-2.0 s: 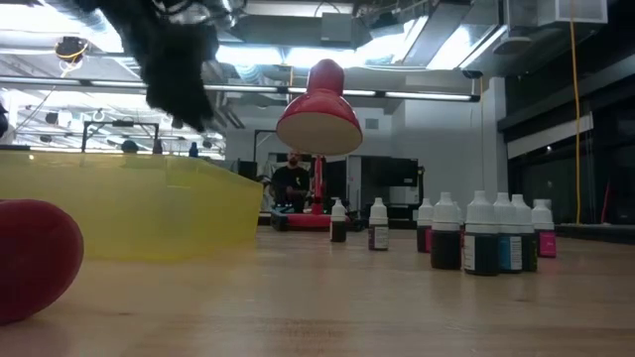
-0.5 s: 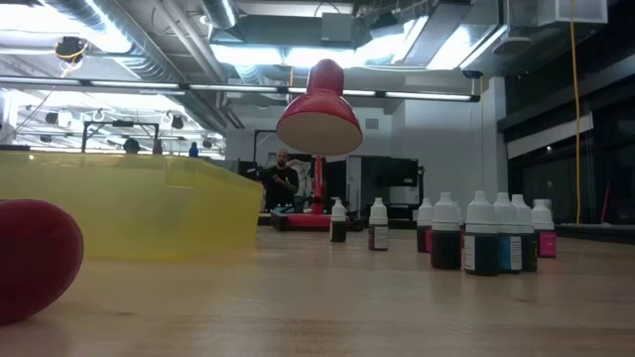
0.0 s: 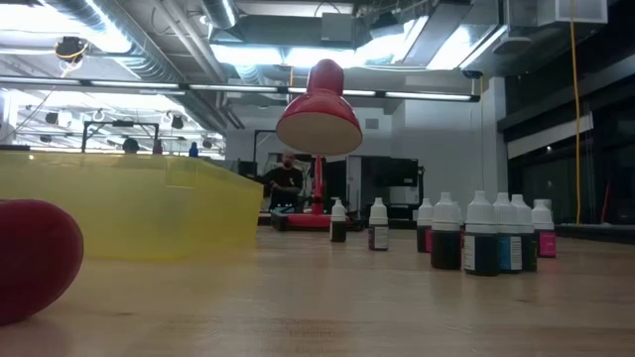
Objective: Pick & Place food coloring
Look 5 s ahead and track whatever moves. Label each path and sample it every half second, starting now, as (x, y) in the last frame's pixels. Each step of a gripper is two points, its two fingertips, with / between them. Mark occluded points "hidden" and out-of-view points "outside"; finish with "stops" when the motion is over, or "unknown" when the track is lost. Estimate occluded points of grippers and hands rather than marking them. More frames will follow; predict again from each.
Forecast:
robot's right gripper: outside outside (543, 63)/(550, 67) (612, 143)/outside outside (608, 255)/(602, 235) (548, 255)/(541, 238) (539, 255)/(532, 239) (541, 255)/(537, 247) (528, 249)/(526, 244) (522, 247)/(522, 244)

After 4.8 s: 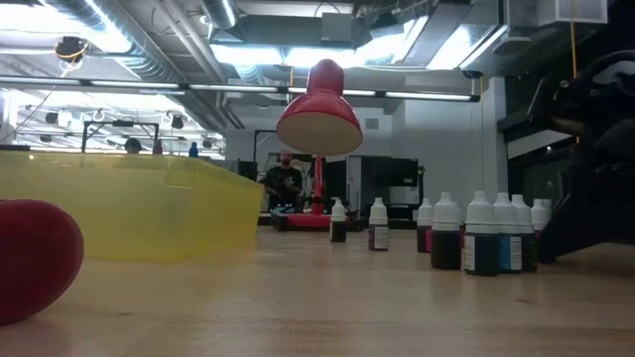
pink-label food coloring bottle: (541, 229) (541, 209) (544, 134) hidden hidden hidden hidden hidden hidden hidden hidden
robot's right gripper: (523, 247)/(523, 244) (536, 243)/(535, 242) (526, 120)/(523, 125) outside outside outside outside outside outside outside outside

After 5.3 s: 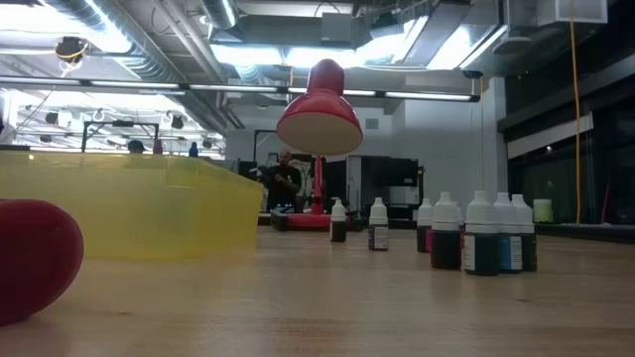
pink-label food coloring bottle: hidden hidden hidden hidden hidden hidden hidden hidden (172, 29) (164, 91) (165, 156)
robot's left gripper: outside outside outside outside outside outside outside outside (180, 9)/(178, 2) (171, 83)/(169, 78) (178, 143)/(175, 140)

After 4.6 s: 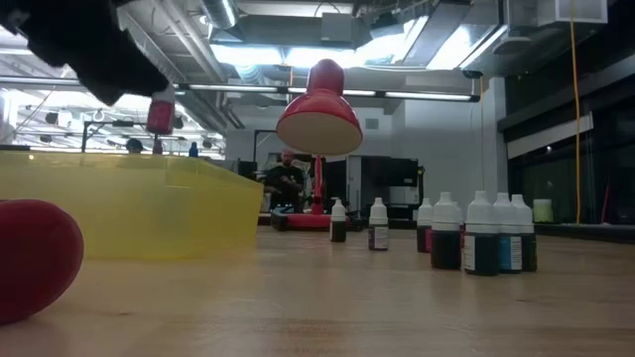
pink-label food coloring bottle: (162, 106) (166, 169) (168, 210) (167, 223) stops
robot's left gripper: (173, 95)/(170, 90) (180, 155)/(177, 152) (178, 193)/(176, 191) (181, 201)/(175, 196) (174, 132)/(160, 106) outside outside outside outside stops
robot's right gripper: outside outside outside outside outside outside (512, 66)/(544, 74) (557, 150)/(567, 159) (514, 210)/(518, 212) (464, 213)/(471, 215) (454, 227)/(458, 227)

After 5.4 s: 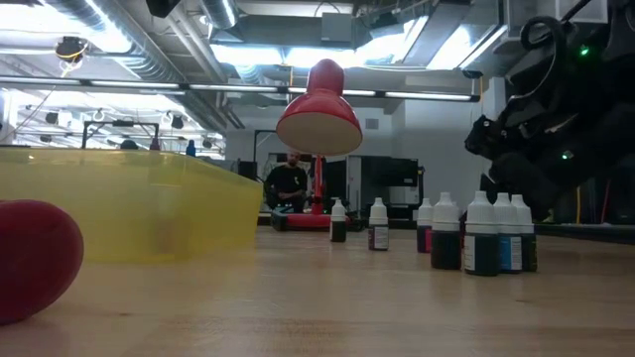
red-label food coloring bottle: (455, 228) (455, 228) (455, 228) (441, 151) hidden hidden hidden hidden hidden hidden hidden
robot's right gripper: (443, 232)/(447, 233) (448, 236)/(450, 236) (452, 238)/(453, 239) (446, 197)/(446, 200) (390, 5)/(391, 13) outside outside outside outside outside outside

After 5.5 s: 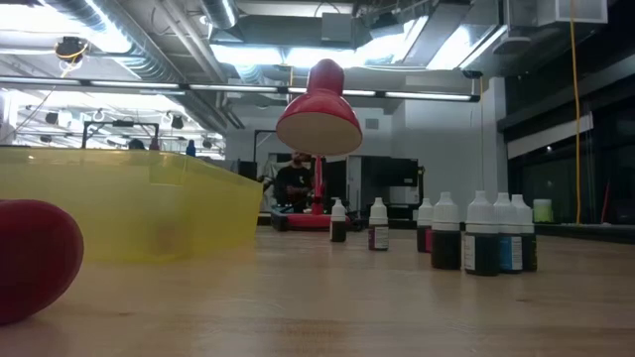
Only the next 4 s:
red-label food coloring bottle: hidden (141, 93) (144, 127) (147, 182) (144, 211) (139, 223) (133, 226) hidden hidden
robot's left gripper: outside (159, 64)/(154, 56) (154, 128)/(148, 123) (161, 178)/(156, 175) (160, 200)/(155, 197) (155, 208)/(147, 202) (131, 195)/(106, 169) (176, 93)/(156, 38) (184, 32)/outside
robot's right gripper: outside outside outside outside outside outside outside (421, 33)/(454, 42) (470, 152)/(494, 162)

